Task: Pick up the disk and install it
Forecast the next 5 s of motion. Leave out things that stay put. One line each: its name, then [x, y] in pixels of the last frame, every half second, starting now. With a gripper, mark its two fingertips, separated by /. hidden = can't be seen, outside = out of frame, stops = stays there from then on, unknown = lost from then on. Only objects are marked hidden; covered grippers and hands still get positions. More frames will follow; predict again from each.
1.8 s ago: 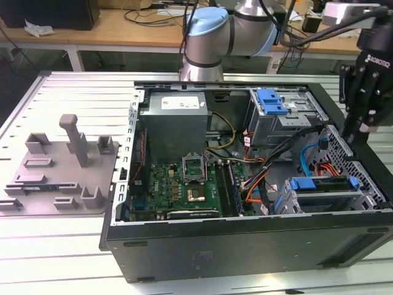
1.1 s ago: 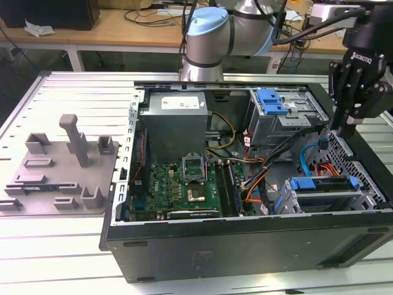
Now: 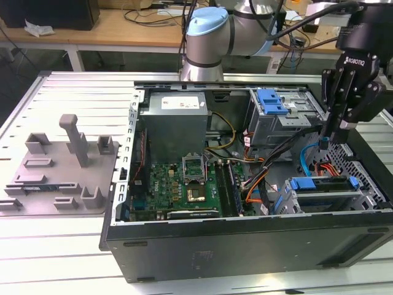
gripper: [332, 134]/[339, 139] [330, 136]/[337, 142] [328, 135]/[334, 140] [326, 136]/[333, 141] [326, 137]/[332, 142] [324, 137]/[330, 141] [324, 138]/[330, 142] [323, 139]/[329, 143] [324, 140]/[328, 142] [325, 142]/[327, 143] [326, 144]/[328, 146]

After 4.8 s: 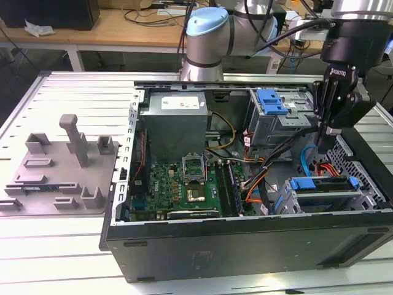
gripper: [326, 144]/[328, 146] [327, 145]/[328, 146] [327, 145]/[328, 147] [329, 151]/[331, 153] [328, 151]/[330, 154] [330, 153]/[331, 156] [332, 155]/[333, 158] [332, 156]/[334, 159] [332, 157]/[334, 160] [333, 160]/[335, 163] [333, 161]/[335, 164]

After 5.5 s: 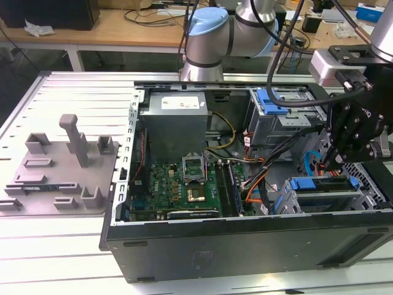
gripper: [334, 162]/[336, 165] [334, 162]/[336, 166] [335, 166]/[337, 169] [335, 167]/[336, 170] [335, 168]/[337, 171] [335, 168]/[337, 171] [335, 169]/[337, 172] [335, 169]/[337, 172] stops

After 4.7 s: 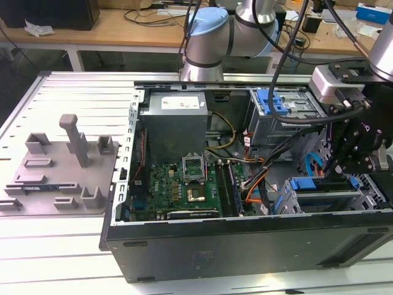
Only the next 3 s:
gripper: [335, 171]/[337, 174] [334, 172]/[336, 175] [334, 173]/[335, 176] [333, 174]/[335, 177] [334, 172]/[336, 176] [336, 159]/[344, 172] [335, 156]/[345, 172]

